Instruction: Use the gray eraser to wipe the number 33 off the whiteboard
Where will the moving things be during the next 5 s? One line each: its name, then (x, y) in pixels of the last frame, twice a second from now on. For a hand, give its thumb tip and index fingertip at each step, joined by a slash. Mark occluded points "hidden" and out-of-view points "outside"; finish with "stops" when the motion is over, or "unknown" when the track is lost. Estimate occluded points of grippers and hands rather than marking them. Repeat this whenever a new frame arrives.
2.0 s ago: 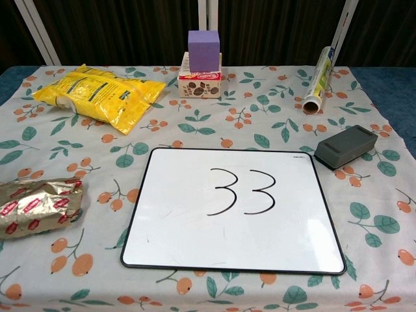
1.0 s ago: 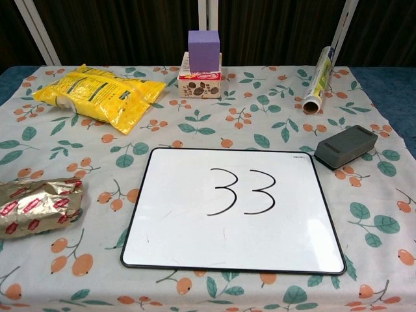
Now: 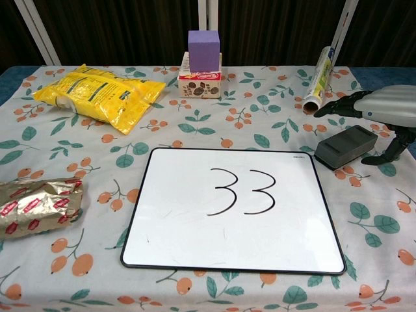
gray eraser: (346, 148) (346, 148) (346, 148) (346, 148) (347, 148) (346, 148) (344, 131) (324, 165) (307, 212) (290, 214) (274, 214)
five-fingered robot hand: (362, 161)/(315, 116) (359, 160)/(322, 129) (354, 158)/(324, 135) (354, 159)/(326, 140) (353, 158)/(328, 141) (350, 157)/(327, 140) (349, 142)/(326, 123) (336, 178)/(303, 154) (321, 226)/(285, 202) (301, 227)/(268, 206) (284, 227)/(252, 206)

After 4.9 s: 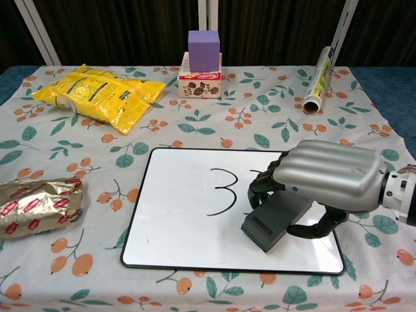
gray eraser: (278, 217) (257, 203) (252, 181) (256, 163) (252, 154) (230, 163) (231, 185) (229, 205) (223, 205) (219, 174) (237, 147)
five-fingered robot hand: (289, 229)/(256, 209) (264, 215)/(235, 194) (257, 193)/(233, 172) (260, 175)/(239, 153) (255, 167)/(237, 143) (234, 174)/(215, 151) (237, 198)/(213, 174) (237, 218)/(210, 193) (231, 217)/(204, 193) (225, 187)/(203, 164) (240, 159)/(222, 136)

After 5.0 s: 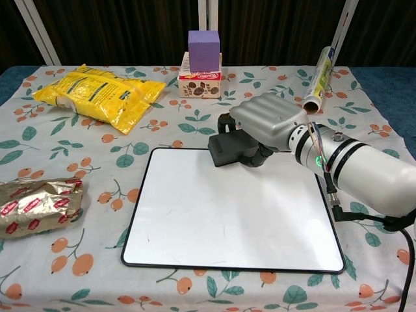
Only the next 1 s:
gray eraser: (237, 147) (266, 114) (337, 125)
five-fingered robot hand: (240, 159)/(222, 136) (268, 128)/(252, 103) (337, 136)/(321, 113)

